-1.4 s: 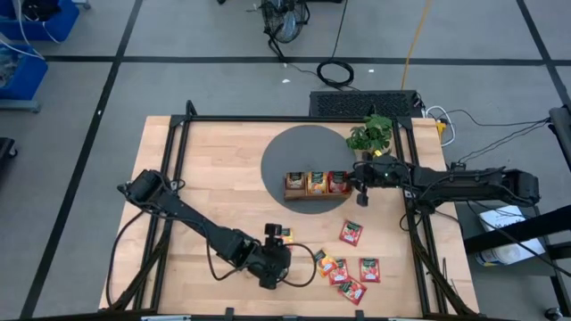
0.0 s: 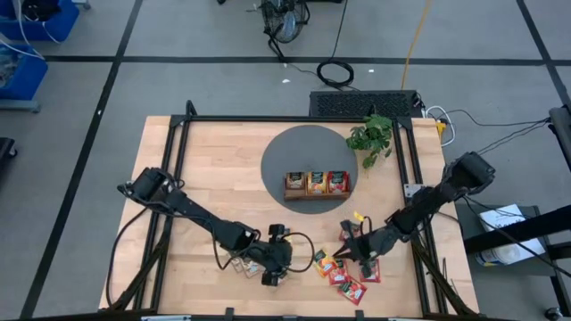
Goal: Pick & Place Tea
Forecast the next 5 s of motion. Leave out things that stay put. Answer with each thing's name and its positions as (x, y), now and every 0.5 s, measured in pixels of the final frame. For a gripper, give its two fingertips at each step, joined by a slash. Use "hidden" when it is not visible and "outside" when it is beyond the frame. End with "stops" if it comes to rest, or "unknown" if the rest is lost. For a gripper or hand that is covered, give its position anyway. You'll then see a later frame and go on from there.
yellow tea bag: (284, 237) (284, 237) (284, 237) (284, 237) (281, 240) (279, 242) (278, 243) (277, 244) (277, 245) (277, 248) (280, 251)
robot's left gripper: (293, 253)/(291, 263) (281, 231)/(283, 241) (275, 233)/(276, 243) (277, 233)/(278, 243) (270, 221)/(274, 229) (268, 226)/(272, 234) (268, 229)/(274, 240) (262, 235)/(267, 245) (267, 242)/(269, 245) (270, 243)/(270, 243) (277, 248)/(277, 248)
robot's right gripper: (331, 258)/(331, 258) (313, 256)/(313, 256) (290, 251)/(290, 251) (288, 247)/(288, 247) (291, 246)/(291, 246) (292, 247)/(292, 247) (293, 246)/(293, 246) (294, 245)/(294, 245) (293, 245)/(293, 245) (293, 244)/(293, 244) (298, 246)/(297, 239)

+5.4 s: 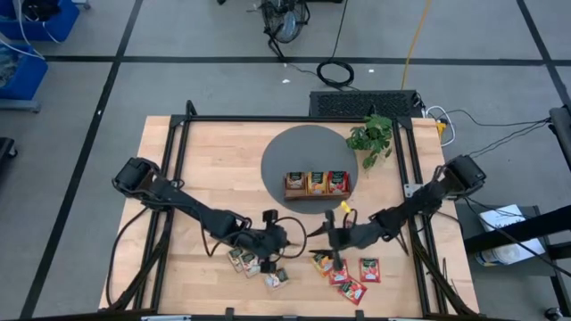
yellow tea bag: (291, 244) (297, 241) (300, 239) (302, 238) (304, 237) (307, 225) (311, 206) (315, 188) stops
robot's left gripper: (290, 243)/(290, 244) (296, 238)/(296, 238) (297, 236)/(297, 237) (297, 236)/(297, 236) (298, 234)/(298, 235) (297, 235)/(297, 240) (276, 260)/(275, 268) (272, 266)/(272, 267) (272, 262)/(272, 265) stops
robot's right gripper: (306, 250)/(305, 237) (308, 242)/(307, 229) (309, 248)/(307, 236) (307, 242)/(306, 231) (306, 236)/(306, 236) (306, 236)/(306, 236) (311, 223)/(311, 223) (318, 183)/(318, 183) (317, 179)/(317, 179) (315, 181)/(315, 181) (314, 182)/(315, 173)

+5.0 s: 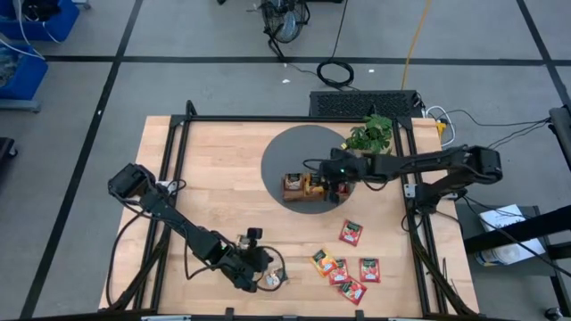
beige tea bag: hidden (253, 264) (253, 264) (253, 263) (256, 259) (258, 256) (260, 253) (263, 247) (267, 251) (297, 244) (295, 244)
robot's left gripper: (273, 260)/(273, 261) (265, 260)/(265, 263) (250, 276)/(251, 278) (249, 283)/(249, 286) (249, 273)/(249, 275) (252, 271)/(252, 273) (255, 266)/(255, 269) (258, 260)/(259, 262) (260, 264)/(260, 267) (280, 253)/(280, 256) (290, 232)/(292, 245)
robot's right gripper: (314, 182)/(315, 173) (303, 235)/(299, 223) (277, 250)/(274, 242) (267, 260)/(263, 251) (265, 252)/(263, 244) (267, 256)/(264, 247) (267, 255)/(265, 246) (266, 256)/(264, 249) (272, 252)/(272, 251) (297, 245)/(297, 244) (297, 241)/(297, 241)

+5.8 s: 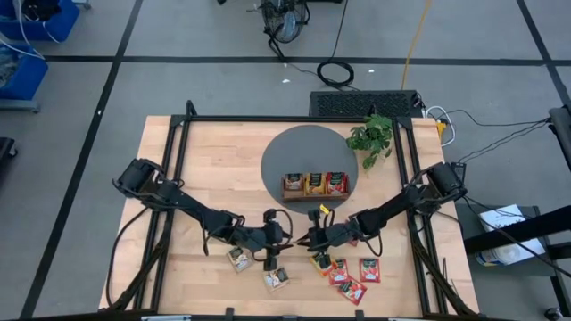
beige tea bag: (293, 244) (293, 243) (293, 243) (292, 241) (292, 239) (293, 226) (297, 182) stops
robot's left gripper: (294, 237)/(294, 245) (292, 244)/(292, 244) (287, 244)/(287, 244) (287, 244)/(287, 244) (287, 242)/(288, 244) (277, 250)/(277, 255) (272, 255)/(272, 261) stops
robot's right gripper: (295, 243)/(294, 242) (299, 249)/(298, 246) (296, 249)/(294, 241) (292, 244)/(291, 240) (291, 242)/(291, 242) (289, 231)/(289, 231) (299, 179)/(299, 179) (292, 180)/(292, 180) (289, 179)/(289, 179) (294, 179)/(294, 179) (293, 183)/(293, 183)

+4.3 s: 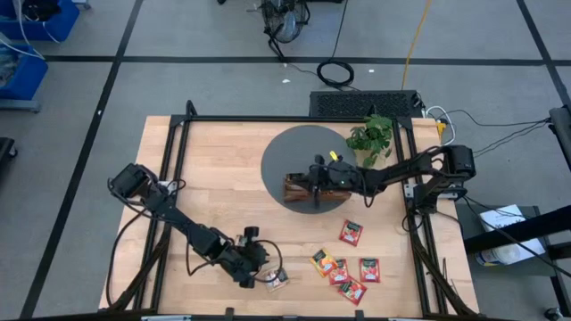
red tea bag: (351, 233) (351, 233) (351, 233) (351, 233) (351, 233) (351, 233) (351, 233) (351, 233) (351, 233) (340, 232) (329, 235)
robot's left gripper: (270, 255)/(270, 261) (270, 255)/(270, 260) (270, 255)/(270, 260) (270, 255)/(270, 260) (270, 255)/(270, 260) (271, 255)/(271, 261) (289, 257)/(289, 263) (302, 255)/(301, 260) (299, 256)/(299, 262) (301, 254)/(301, 259) (301, 251)/(301, 257)
robot's right gripper: (291, 179)/(291, 179) (294, 179)/(294, 179) (293, 182)/(293, 182) (292, 180)/(292, 180) (292, 182)/(293, 177) (297, 216)/(296, 209) (323, 265)/(322, 263) (334, 250)/(334, 250) (353, 241)/(353, 241) (357, 234)/(357, 234) (338, 238)/(338, 238)

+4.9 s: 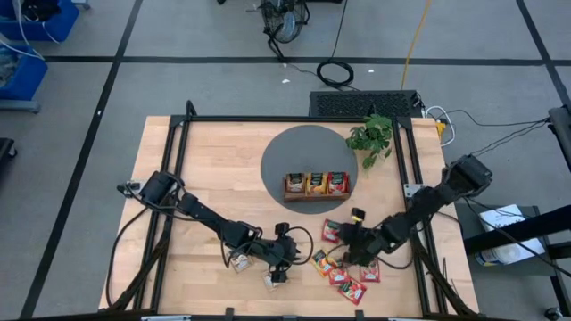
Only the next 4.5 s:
red tea bag: (332, 232) (320, 244) (319, 244) (318, 244) (318, 245) (317, 245) (316, 246) (315, 248) (316, 245) (319, 238)
robot's left gripper: (301, 253)/(301, 258) (303, 235)/(304, 240) (305, 231)/(308, 243) (312, 235)/(316, 249) (300, 229)/(305, 243) (297, 230)/(303, 244) (300, 242)/(304, 257) (303, 242)/(304, 247) (306, 244)/(306, 244) (312, 235)/(312, 236)
robot's right gripper: (340, 235)/(340, 235) (335, 242)/(335, 242) (334, 240)/(334, 240) (330, 239)/(330, 239) stops

